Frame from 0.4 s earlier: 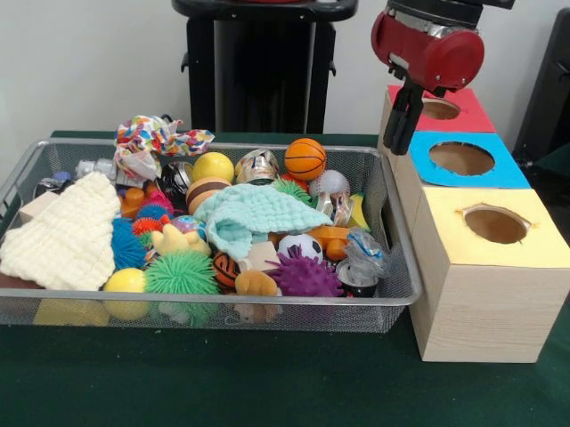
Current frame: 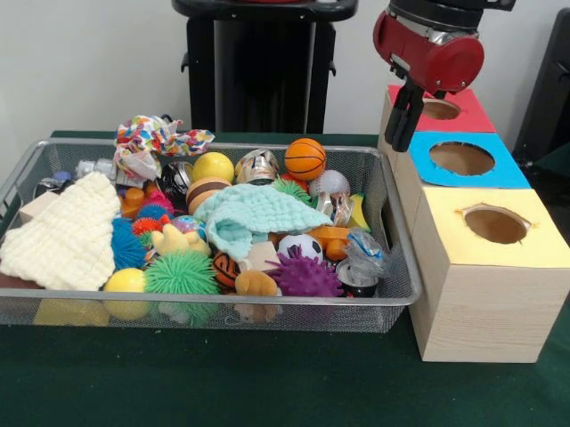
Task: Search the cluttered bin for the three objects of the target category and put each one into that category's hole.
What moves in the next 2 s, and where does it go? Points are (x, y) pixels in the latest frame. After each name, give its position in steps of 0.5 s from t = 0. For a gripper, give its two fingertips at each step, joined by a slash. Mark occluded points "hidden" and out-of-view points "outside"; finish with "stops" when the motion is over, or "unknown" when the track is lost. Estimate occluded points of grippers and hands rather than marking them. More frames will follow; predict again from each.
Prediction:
gripper: (388, 140)/(388, 140) (330, 152)/(330, 152) (190, 147)/(190, 147) (179, 146)/(179, 146) (297, 140)/(297, 140)

